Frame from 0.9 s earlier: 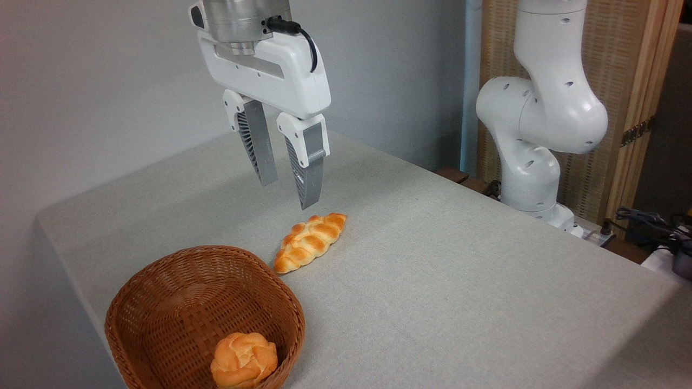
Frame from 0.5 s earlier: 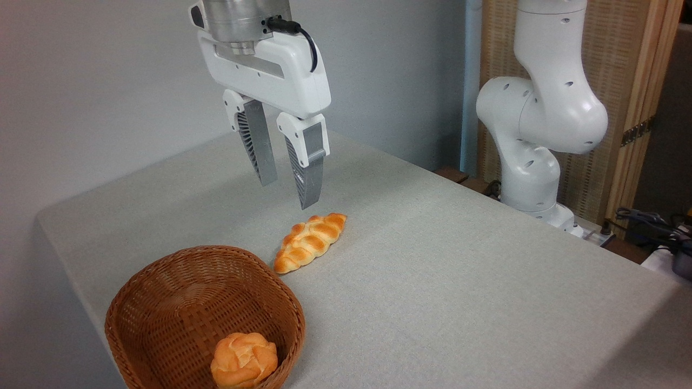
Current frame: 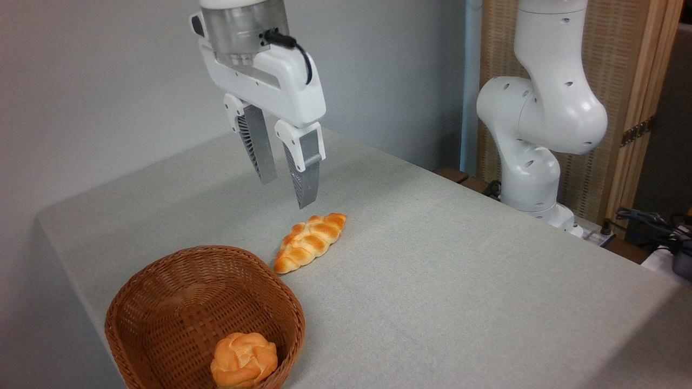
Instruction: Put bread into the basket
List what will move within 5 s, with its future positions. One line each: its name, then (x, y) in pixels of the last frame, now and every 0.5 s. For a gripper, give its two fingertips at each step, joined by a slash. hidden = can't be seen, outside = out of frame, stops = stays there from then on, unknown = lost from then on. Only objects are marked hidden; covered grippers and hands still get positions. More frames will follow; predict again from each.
long braided bread: (309, 242) (309, 242) (309, 242) (309, 242) (309, 242) (308, 236) (306, 219) (304, 203) (271, 221) (229, 247) (198, 273)
robot gripper: (269, 180)/(308, 204) (274, 205)/(308, 225) (297, 210)/(330, 226) (297, 219)/(328, 234) (296, 228)/(326, 242) (295, 227)/(322, 239) (296, 212)/(317, 222) (296, 196)/(311, 204) (265, 213)/(277, 223) (226, 238)/(236, 251) (194, 257)/(203, 275)

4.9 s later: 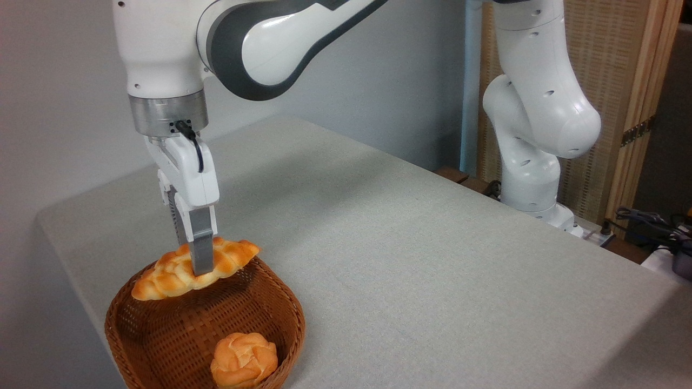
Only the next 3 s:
long braided bread: (196, 268) (208, 293) (221, 318) stops
robot gripper: (195, 257)/(203, 273) (190, 259)/(204, 282) (185, 260)/(204, 291) (189, 213)/(229, 238) (244, 180)/(287, 204) (250, 177)/(291, 201) (259, 185)/(302, 205)

